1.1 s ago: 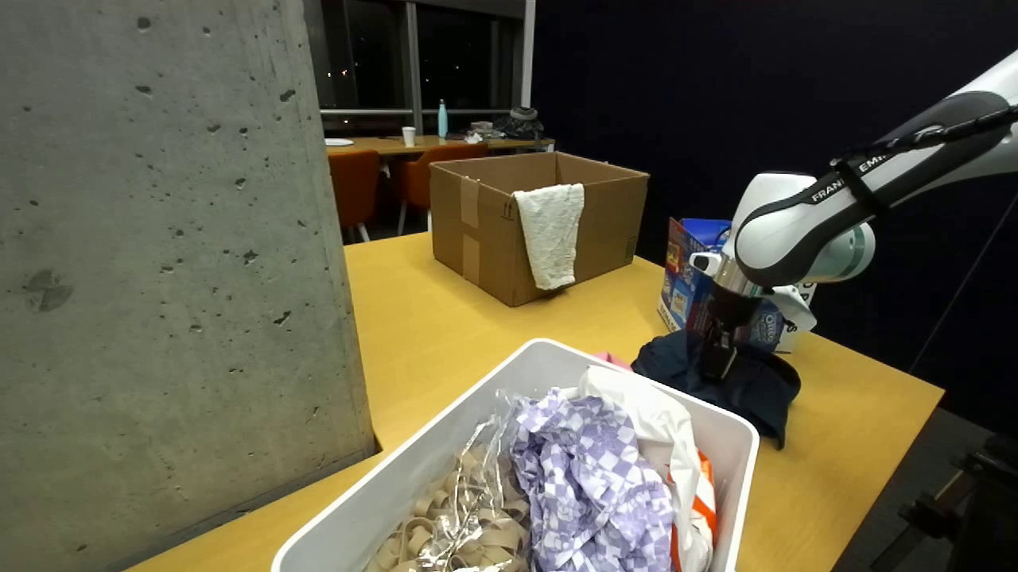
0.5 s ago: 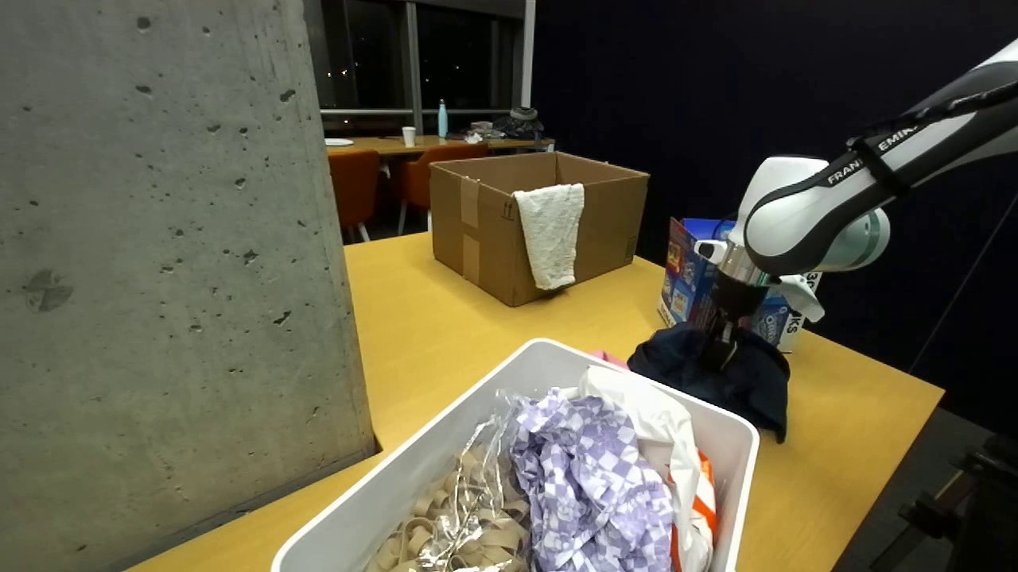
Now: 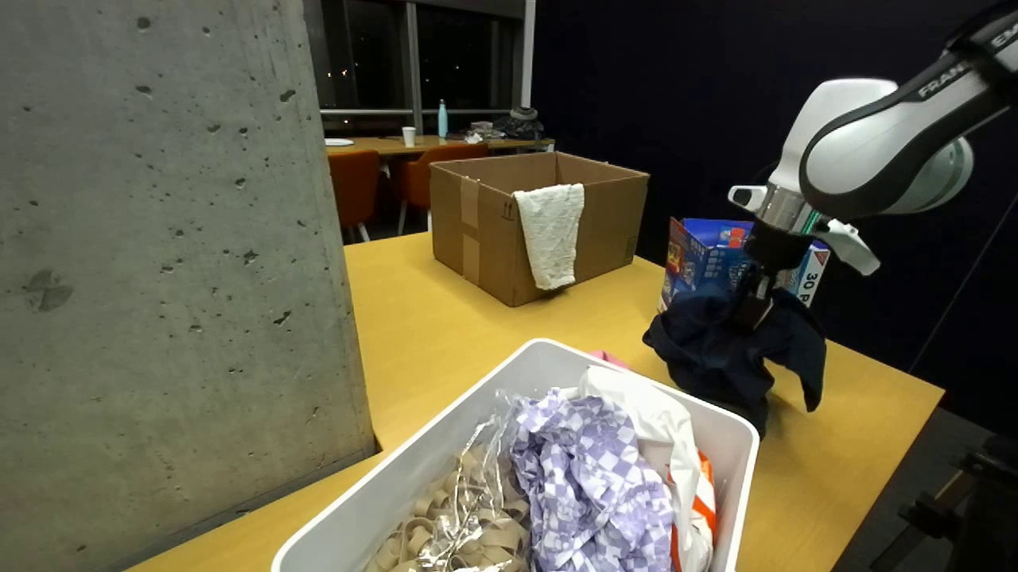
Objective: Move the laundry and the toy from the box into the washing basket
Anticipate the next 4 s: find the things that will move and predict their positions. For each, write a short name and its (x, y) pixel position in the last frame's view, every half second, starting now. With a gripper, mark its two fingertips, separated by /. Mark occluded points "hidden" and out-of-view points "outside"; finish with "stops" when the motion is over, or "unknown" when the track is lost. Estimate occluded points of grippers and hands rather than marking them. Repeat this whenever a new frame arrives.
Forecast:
dark navy cloth: (733, 346) (756, 247) (715, 261) (641, 331) (614, 383) (611, 423) stops
gripper: (733, 332)/(733, 332) (770, 226)/(770, 226) (710, 140)/(710, 140) (629, 278)/(629, 278) (608, 370)/(608, 370) (587, 398)/(597, 407) (575, 358)/(599, 390) (616, 233)/(636, 269) (728, 216)/(745, 248)

